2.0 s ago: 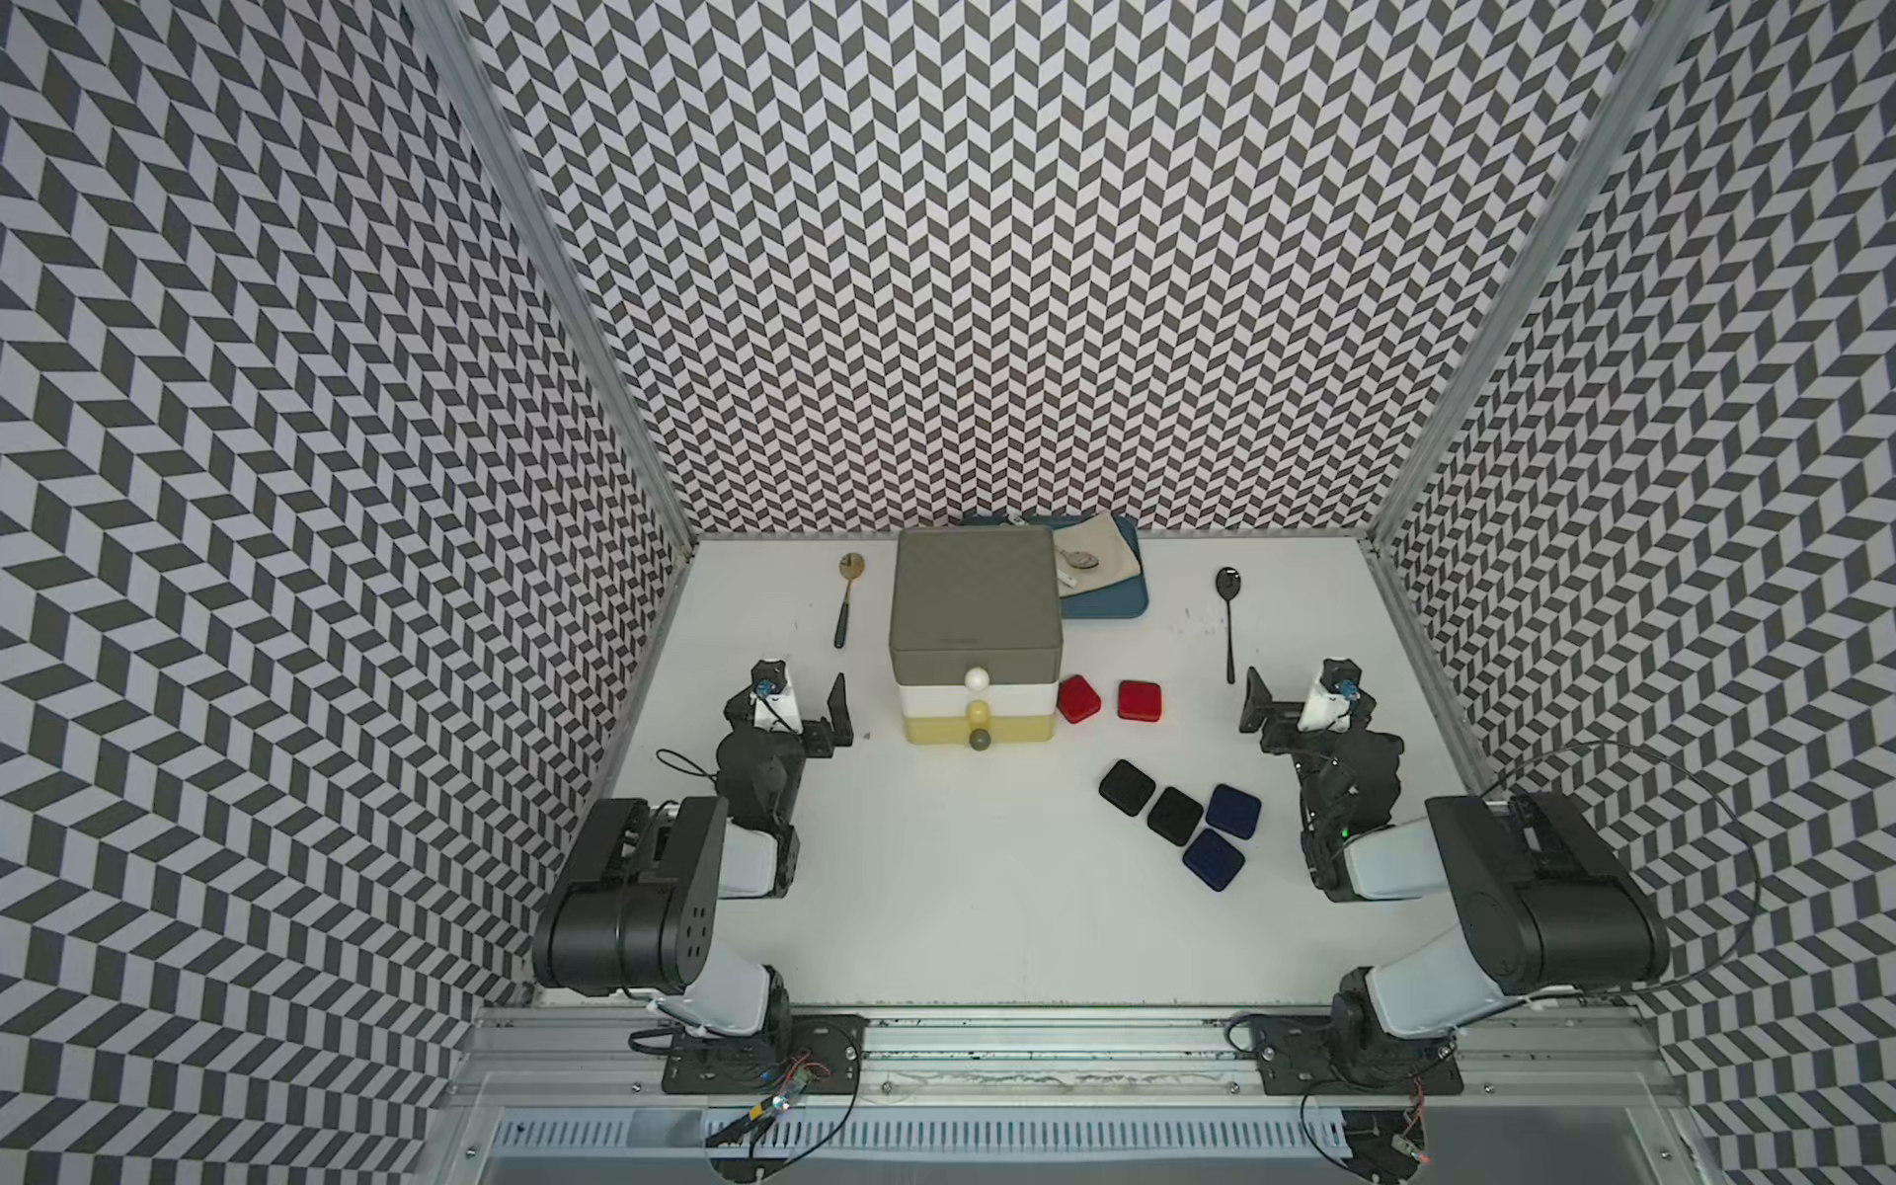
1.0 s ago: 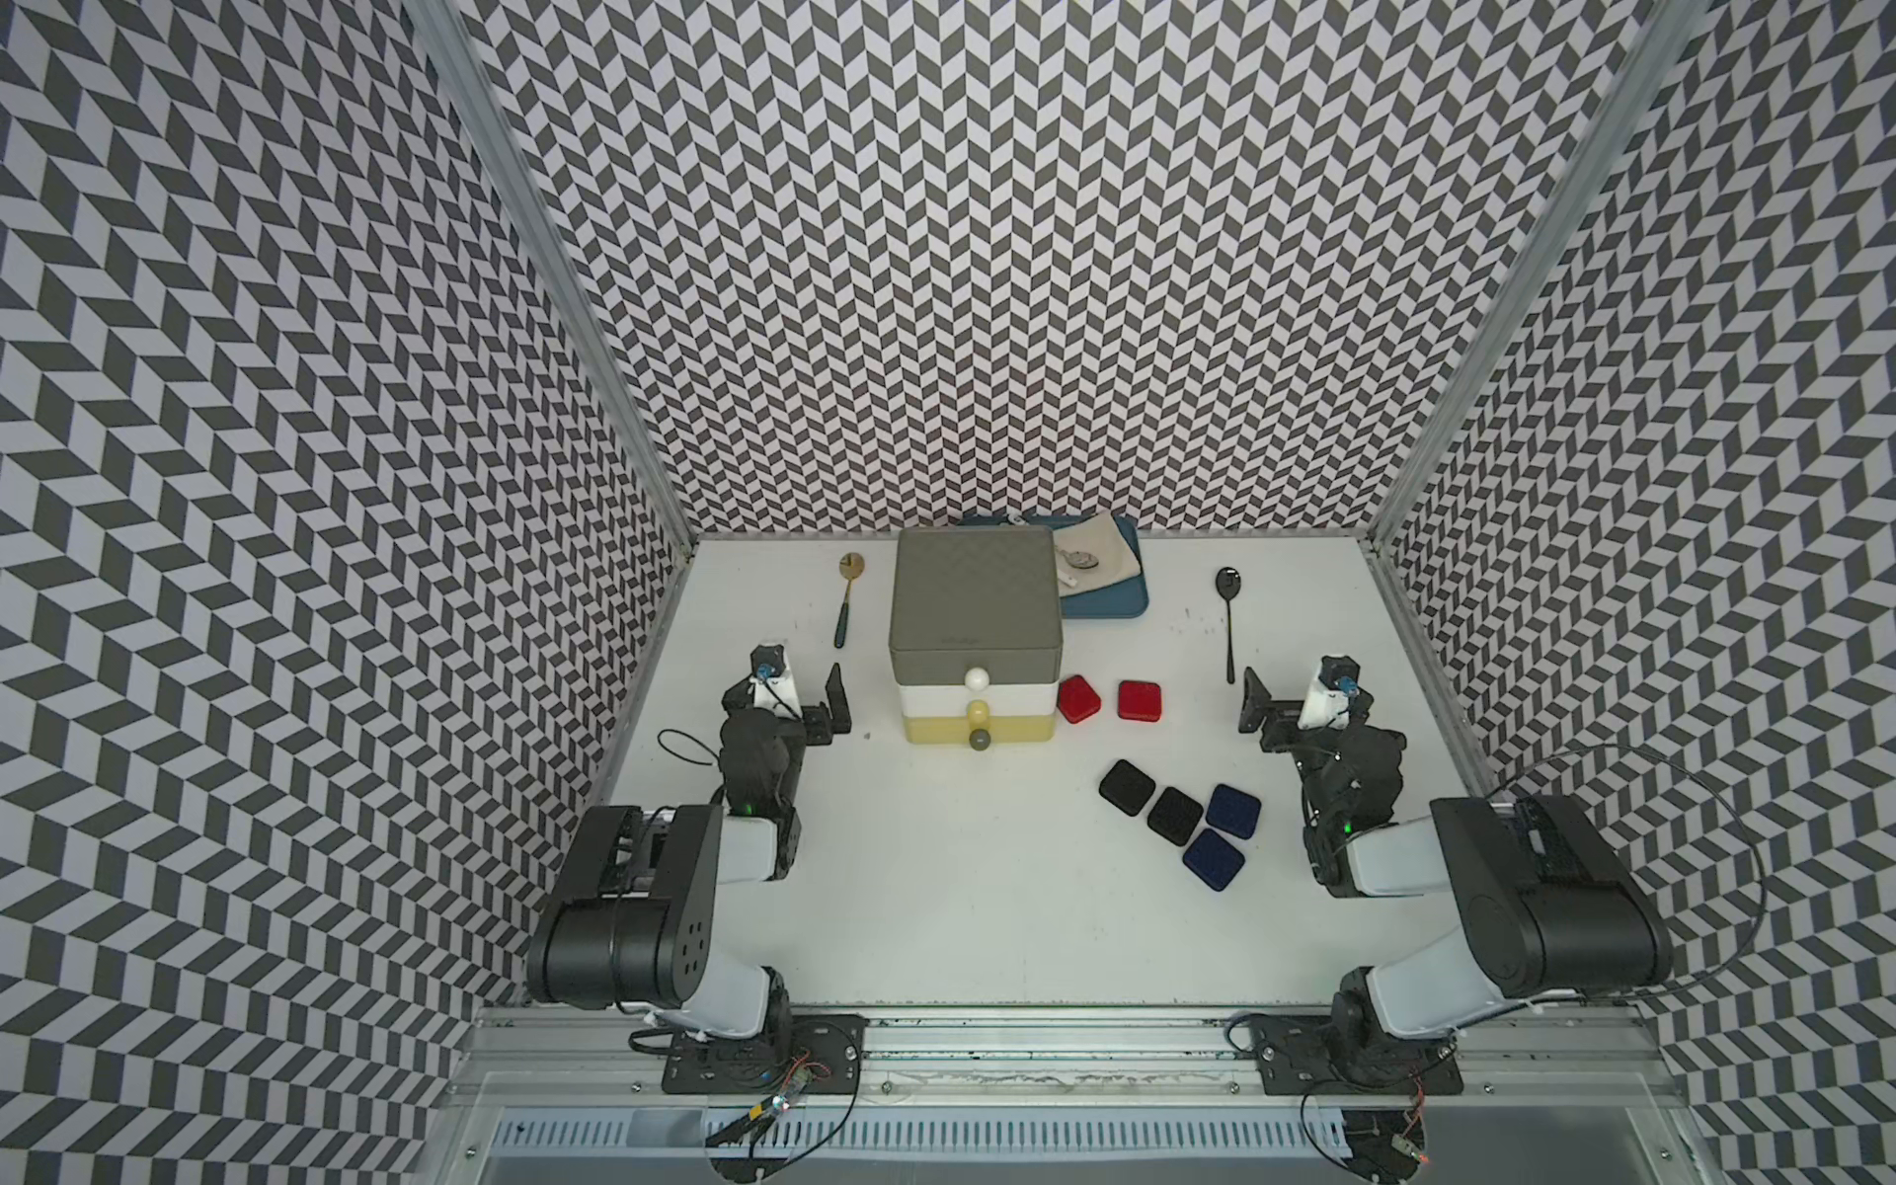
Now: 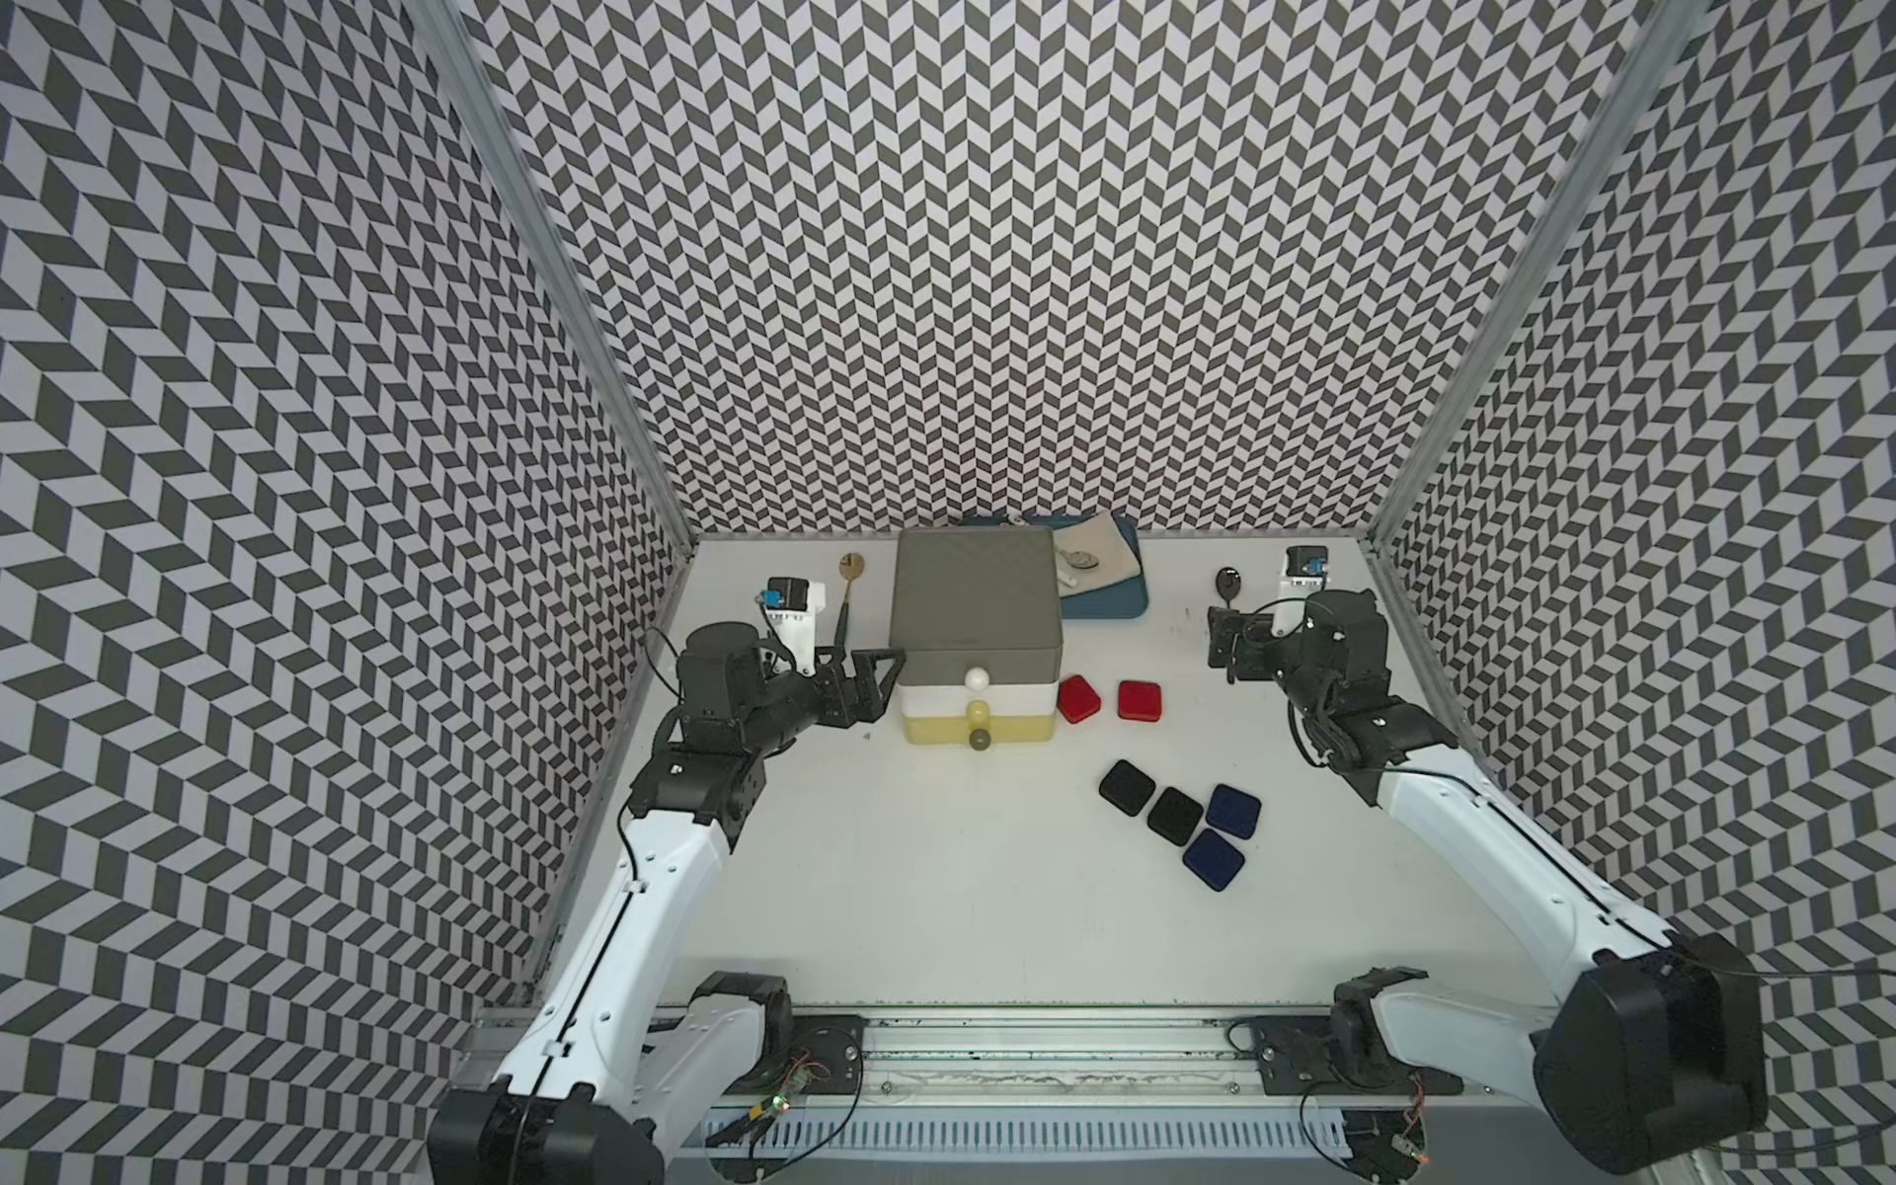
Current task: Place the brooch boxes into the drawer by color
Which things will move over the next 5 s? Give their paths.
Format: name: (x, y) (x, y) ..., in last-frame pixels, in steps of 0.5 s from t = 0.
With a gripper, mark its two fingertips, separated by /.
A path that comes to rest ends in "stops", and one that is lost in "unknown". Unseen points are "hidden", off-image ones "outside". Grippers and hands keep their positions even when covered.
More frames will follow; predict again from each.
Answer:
grey drawer with white knob: (975, 664) (975, 664) (975, 664) (978, 664) (978, 664) (978, 664) (978, 664) (978, 664) (973, 676) (972, 693) (972, 711)
robot's left gripper: (847, 651)/(905, 655) (917, 705)/(964, 703) (943, 680)/(988, 675) (947, 681)/(987, 676) (962, 682)/(1000, 678) (961, 685)/(996, 681) (965, 685)/(995, 681) (972, 683)/(994, 681) (964, 693)/(986, 691) (967, 730)/(990, 729) (964, 765)/(987, 765)
robot's right gripper: (1210, 611)/(1288, 612) (1207, 638)/(1283, 638) (1211, 645)/(1285, 646) (1211, 645)/(1285, 646) (1211, 645)/(1285, 646) (1211, 645)/(1284, 647) (1210, 646)/(1283, 648) (1207, 650)/(1280, 651) stops

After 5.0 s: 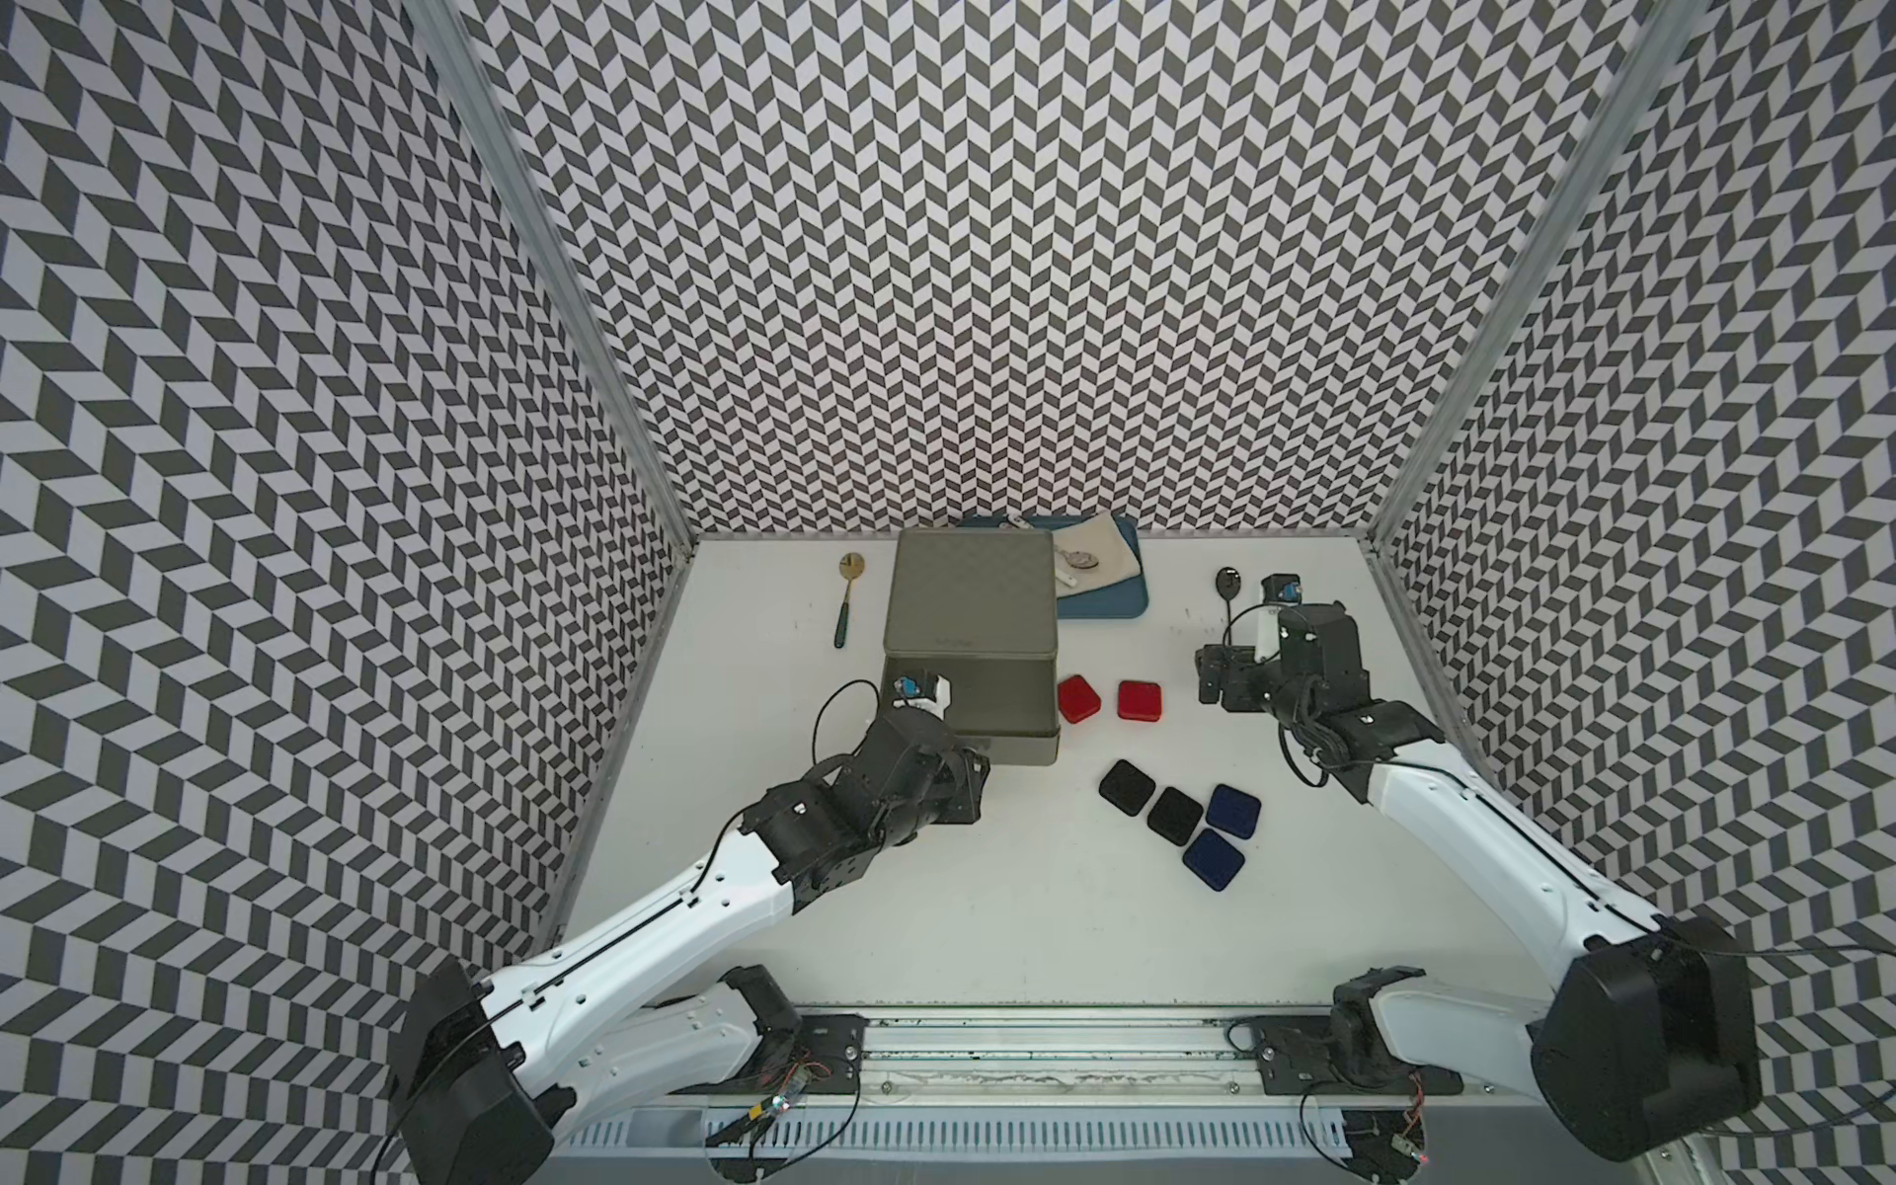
red brooch box: (1138, 699) (1138, 699) (1138, 699) (1138, 699) (1138, 699) (1138, 699) (1138, 699) (1138, 699) (1143, 699) hidden (1090, 582)
robot's left gripper: (964, 765)/(987, 765) (961, 790)/(985, 790) (960, 796)/(996, 796) (953, 780)/(1031, 783) (970, 696)/(1053, 704) (797, 583)/(879, 564) (774, 611)/(851, 594) (782, 624)/(857, 610) (782, 624)/(857, 610) (778, 628)/(855, 614) (762, 630)/(837, 611)
robot's right gripper: (1196, 656)/(1267, 656) (1187, 657)/(1257, 656) (1182, 659)/(1251, 658) (1177, 664)/(1249, 662) (1161, 665)/(1232, 662) (1136, 660)/(1203, 657) (1115, 691)/(1179, 686) (1118, 696)/(1169, 693) (1123, 696)/(1163, 694) (1138, 636)/(1180, 632) (1084, 565)/(1129, 545)

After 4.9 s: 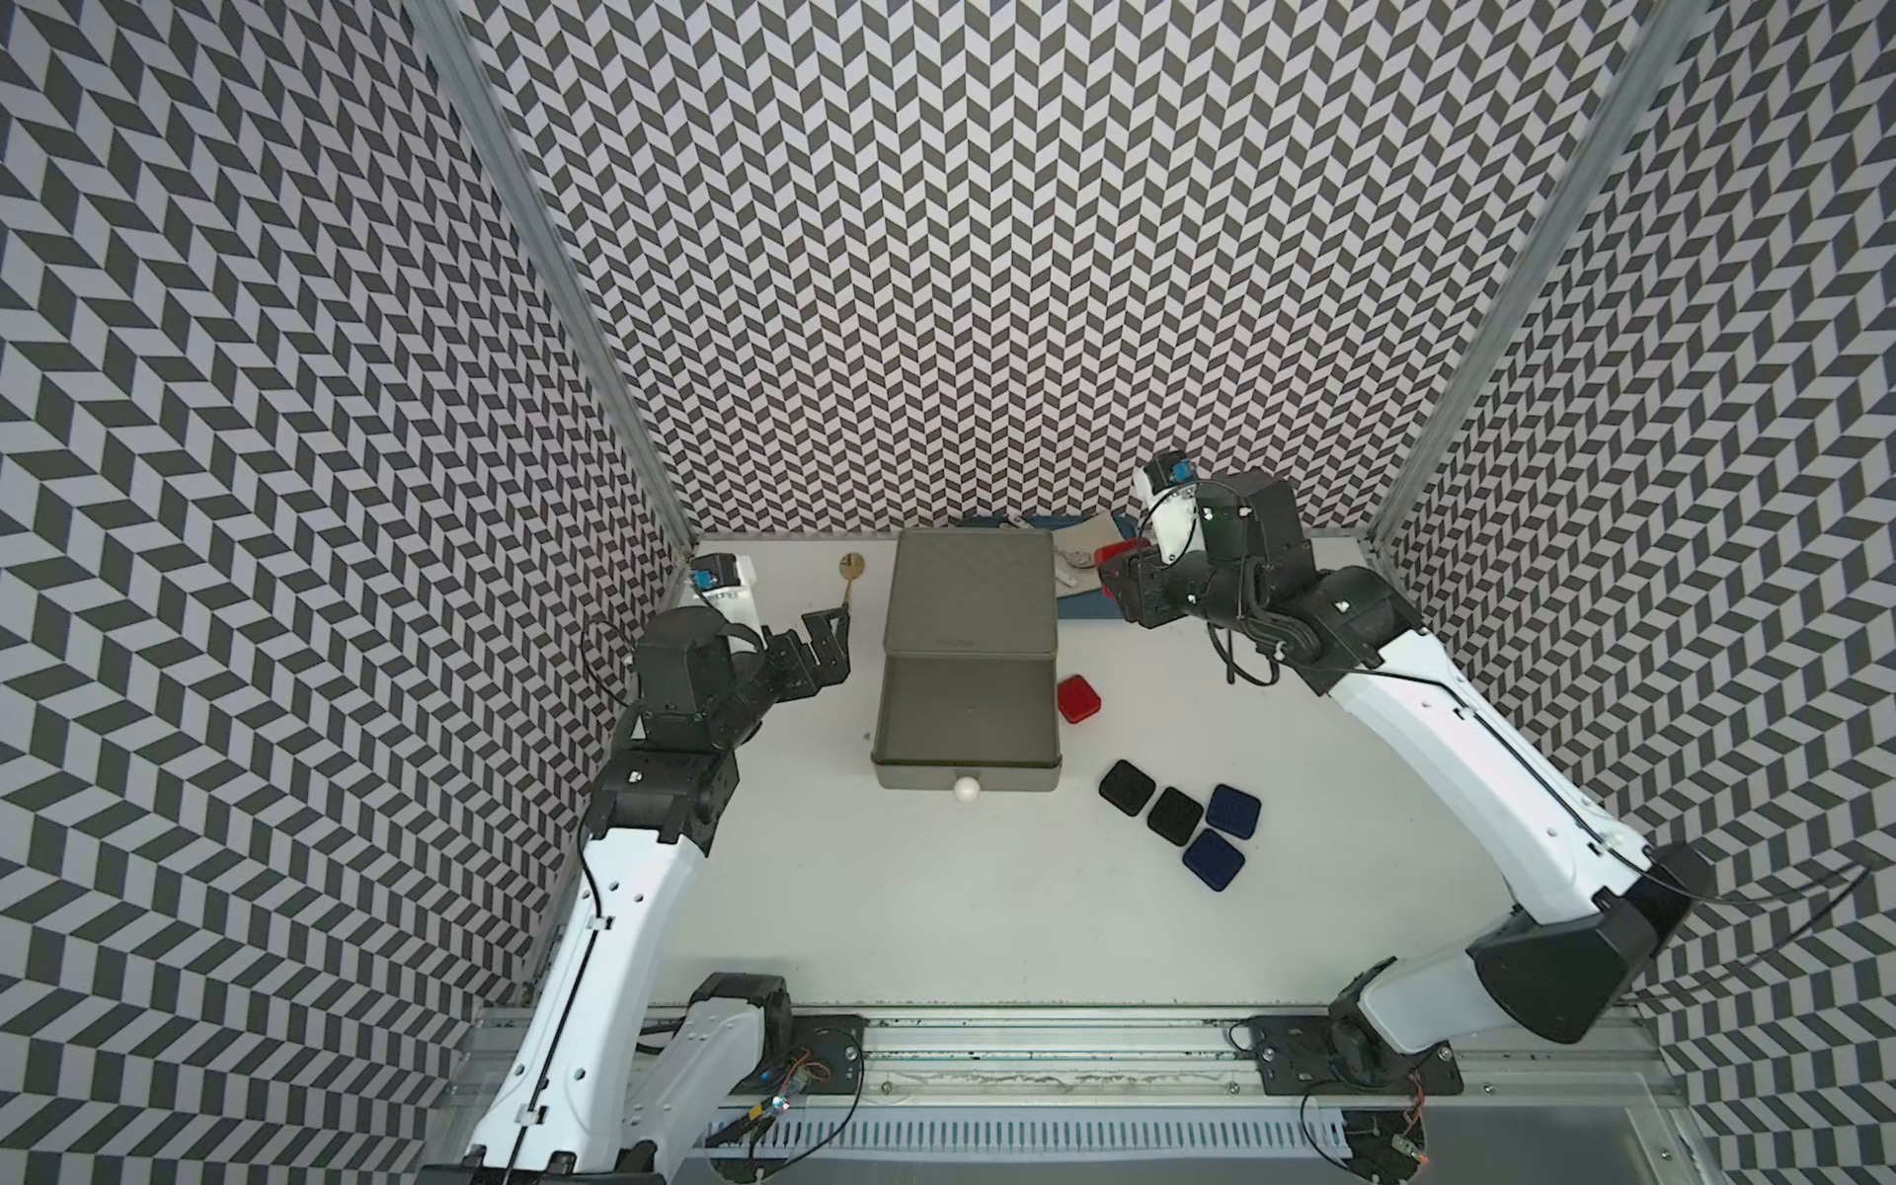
red brooch box: (1120, 566) (969, 649) (933, 693) (921, 711) hidden hidden hidden (930, 714) stops
robot's right gripper: (1105, 568)/(1150, 554) (959, 668)/(990, 627) (920, 713)/(944, 670) (909, 730)/(932, 689) (909, 728)/(933, 688) (910, 734)/(938, 688) (904, 733)/(939, 678) (903, 695)/(942, 635) (1083, 570)/(1148, 528) (1124, 631)/(1186, 609) (1089, 681)/(1143, 659)

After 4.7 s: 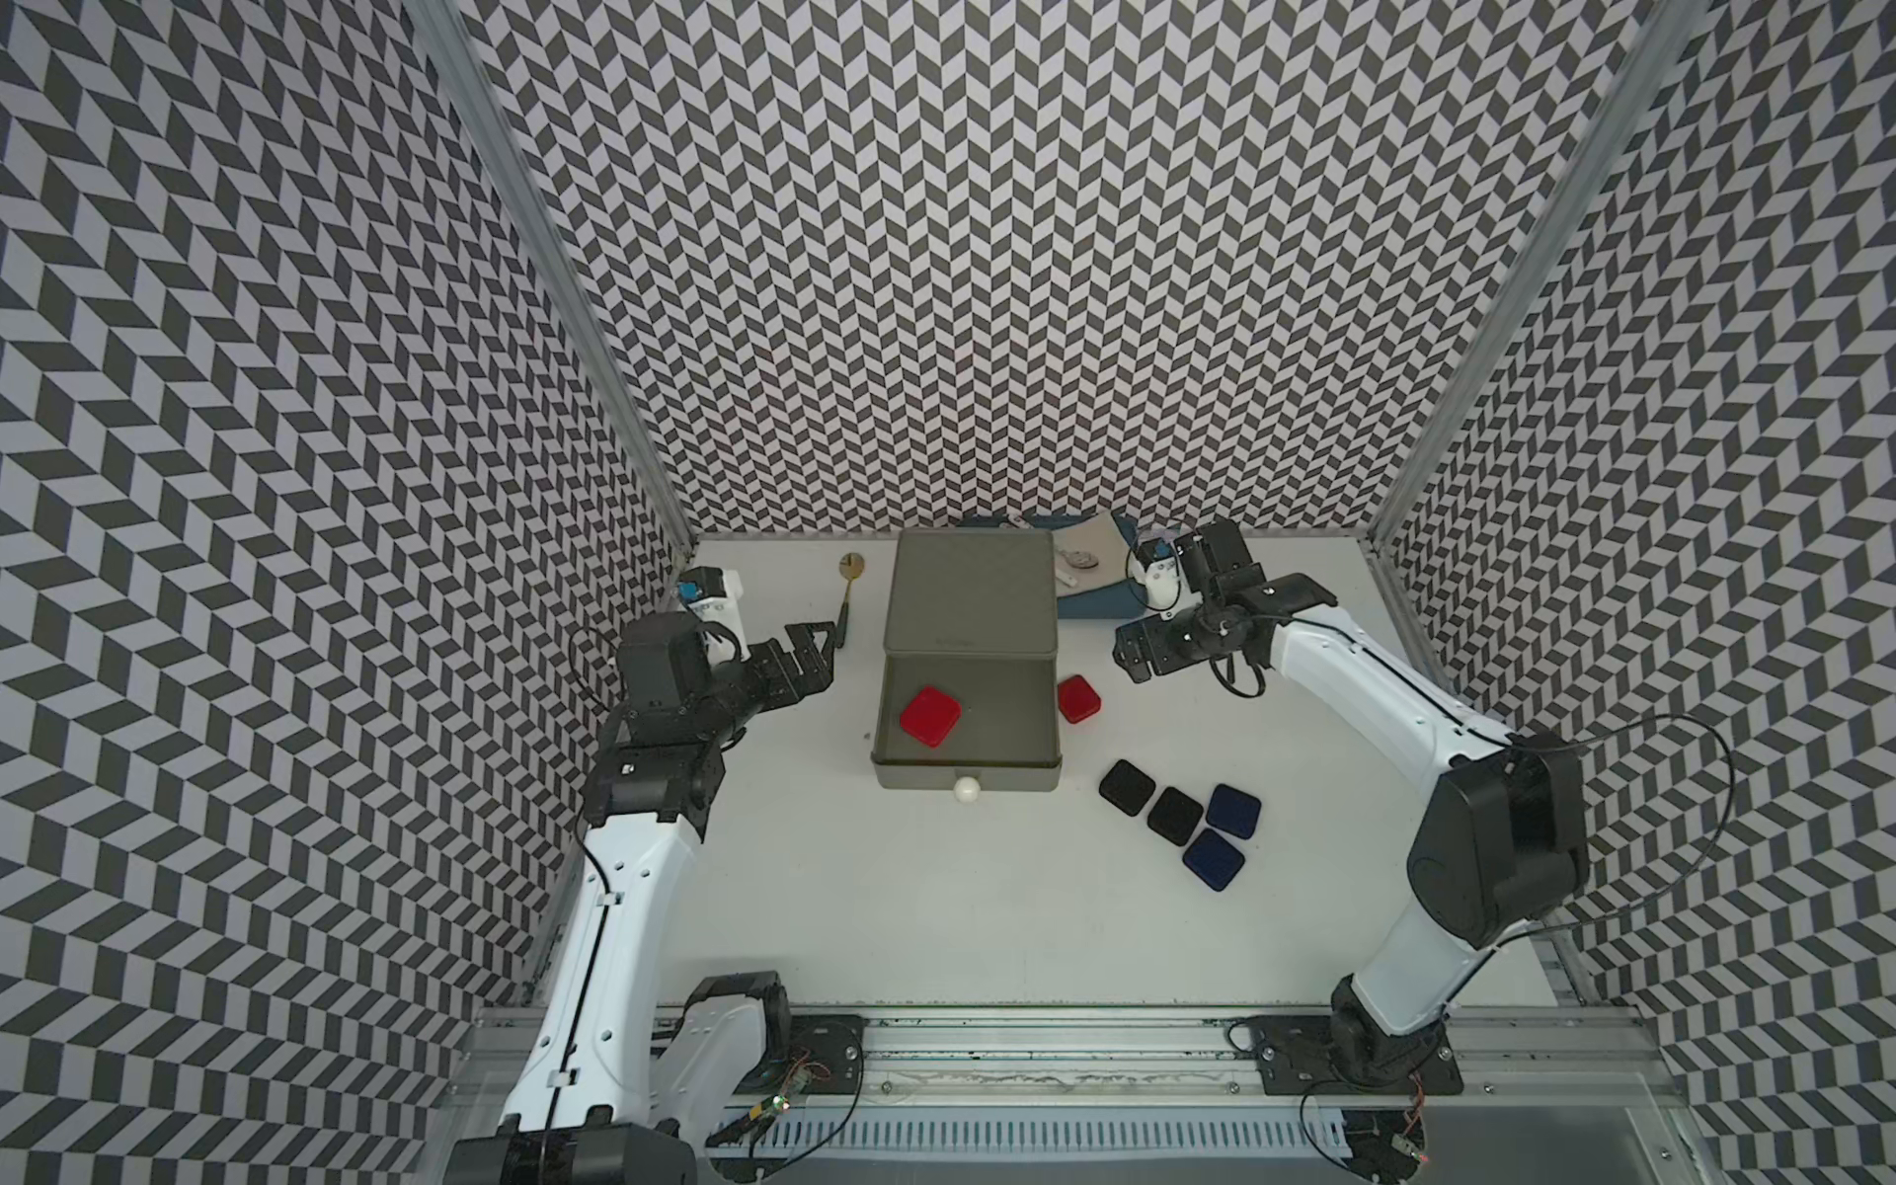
red brooch box: (1075, 699) (1075, 699) (1075, 699) (1075, 699) (1075, 699) (1076, 698) (1086, 680) (1109, 619) (1070, 587) (1001, 675) (999, 705)
robot's right gripper: (1113, 657)/(1172, 636) (1080, 692)/(1131, 672) (1061, 710)/(1110, 689) (1060, 711)/(1109, 690) (1058, 709)/(1095, 692) (1061, 705)/(1091, 692) (1073, 694)/(1104, 681) (1111, 632)/(1147, 617) (1059, 613)/(1093, 584) (998, 706)/(1024, 668) (994, 731)/(1020, 693)

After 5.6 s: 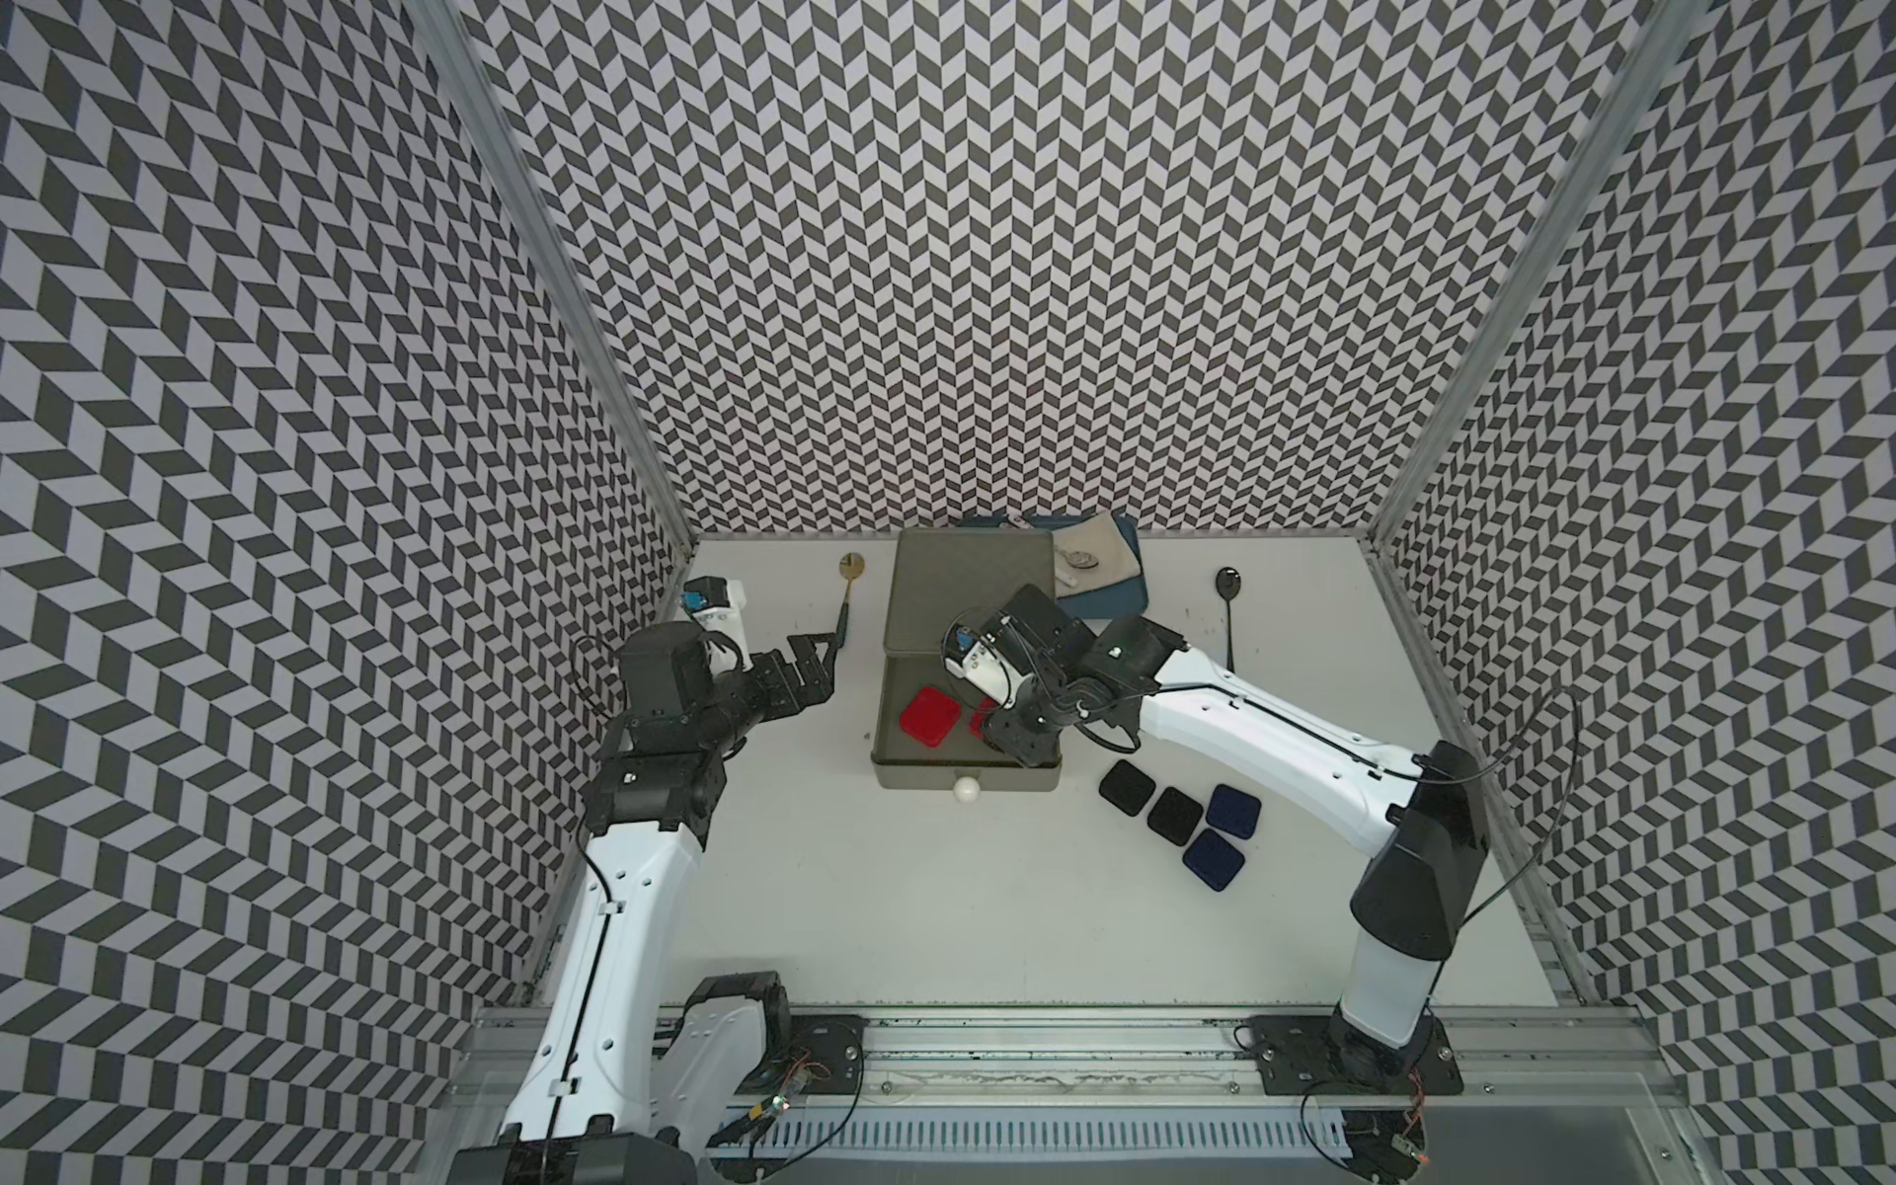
grey drawer with white knob: (969, 720) (969, 720) (969, 720) (969, 720) (969, 720) (969, 720) (966, 719) (964, 712) (966, 699) (967, 680) (969, 664)
robot's right gripper: (990, 740)/(1015, 705) (977, 738)/(1012, 691) (982, 714)/(1016, 669) (1055, 724)/(1056, 722) (1036, 855)/(1037, 853) (989, 822)/(990, 820) (989, 790)/(990, 789) (977, 770)/(979, 769) (977, 747)/(979, 746) (995, 708)/(997, 707) (995, 680)/(996, 678)

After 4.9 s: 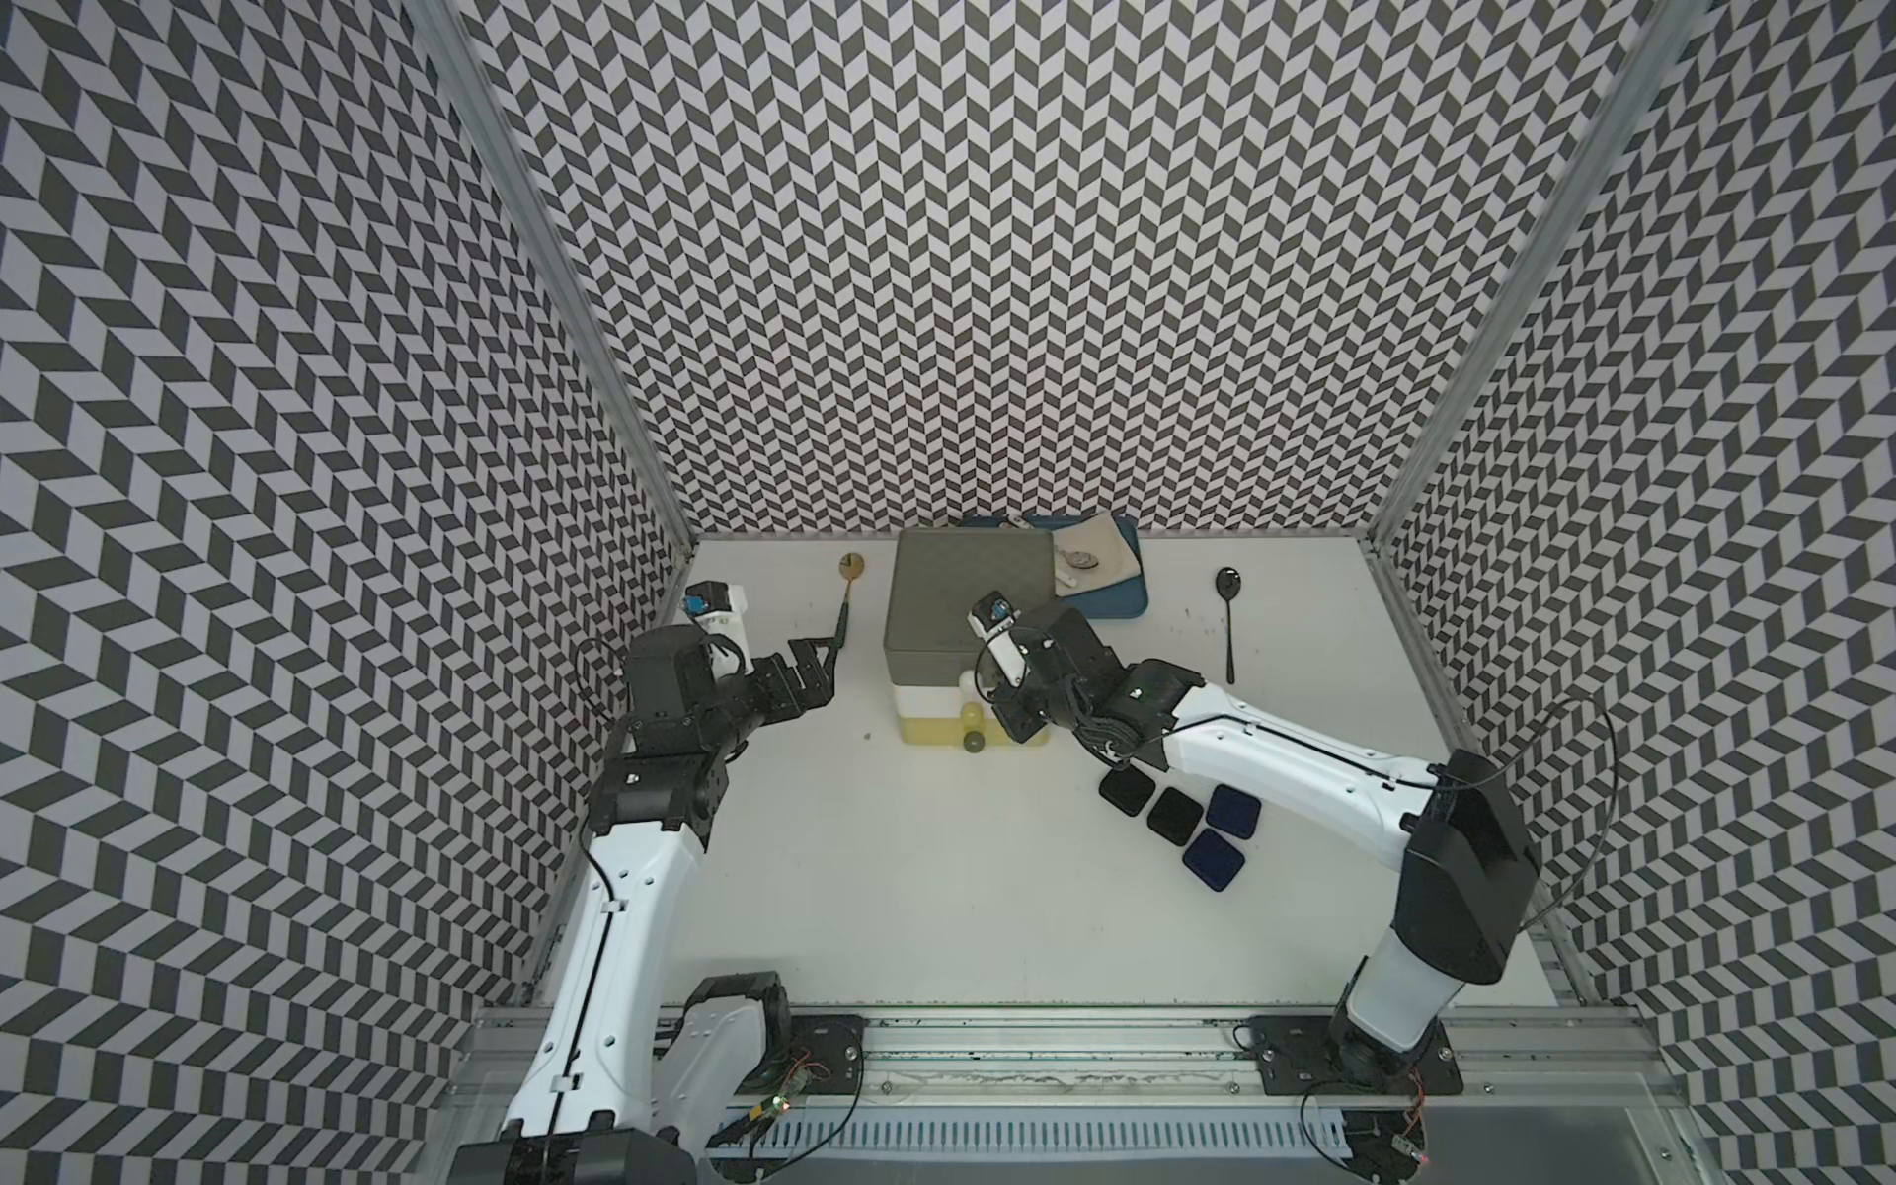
robot's left gripper: (765, 662)/(834, 643) (770, 673)/(838, 654) (791, 696)/(854, 676) (875, 757)/(936, 747) (908, 757)/(969, 752) (921, 728)/(983, 724) (930, 734)/(986, 731) (934, 728)/(988, 724) (942, 726)/(986, 723) (962, 726)/(974, 726) (965, 726)/(966, 726)
robot's right gripper: (997, 677)/(999, 675) (993, 683)/(994, 682) (1043, 655)/(1045, 654) (1112, 635)/(1114, 634) (1131, 637)/(1133, 636) (1143, 636)/(1145, 635) (1153, 639)/(1155, 638) (1127, 651)/(1186, 627) stops

